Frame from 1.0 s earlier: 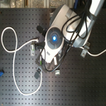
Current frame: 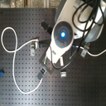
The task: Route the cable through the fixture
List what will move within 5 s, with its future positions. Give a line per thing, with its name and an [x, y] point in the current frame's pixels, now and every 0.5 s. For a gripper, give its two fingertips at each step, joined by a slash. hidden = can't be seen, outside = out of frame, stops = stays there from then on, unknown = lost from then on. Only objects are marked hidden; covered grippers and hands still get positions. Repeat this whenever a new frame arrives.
robot's right gripper: [60, 45]/[61, 44] [62, 44]/[63, 44] [62, 45]/[63, 44] [61, 48]/[62, 47] [59, 49]/[59, 48] [59, 48]/[60, 47] [58, 46]/[58, 46] [57, 46]/[57, 46] [57, 46]/[58, 46] [57, 44]/[58, 44] [57, 44]/[58, 44]

